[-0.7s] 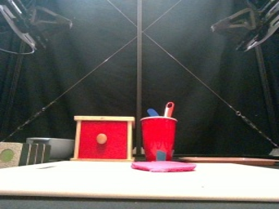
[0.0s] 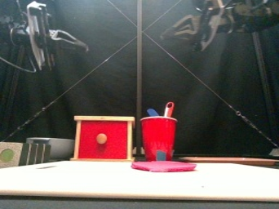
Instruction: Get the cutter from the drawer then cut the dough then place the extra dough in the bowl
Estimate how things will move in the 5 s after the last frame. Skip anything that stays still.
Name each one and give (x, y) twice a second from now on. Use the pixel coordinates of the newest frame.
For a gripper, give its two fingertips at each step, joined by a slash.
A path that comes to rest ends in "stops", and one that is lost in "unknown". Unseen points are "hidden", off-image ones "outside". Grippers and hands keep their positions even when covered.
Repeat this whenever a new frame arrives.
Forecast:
robot's left gripper: (82, 57)/(82, 57) (80, 86)/(80, 85) (80, 97)/(81, 97) (82, 99)/(85, 95) (75, 123)/(93, 104) (85, 138)/(103, 121) (87, 141)/(105, 125) (86, 144)/(105, 128) (90, 142)/(104, 129) (89, 143)/(103, 131) (86, 143)/(101, 130)
robot's right gripper: (153, 37)/(153, 37) (111, 96)/(111, 96) (107, 114)/(107, 114) (111, 117)/(111, 117) (113, 117)/(113, 117) stops

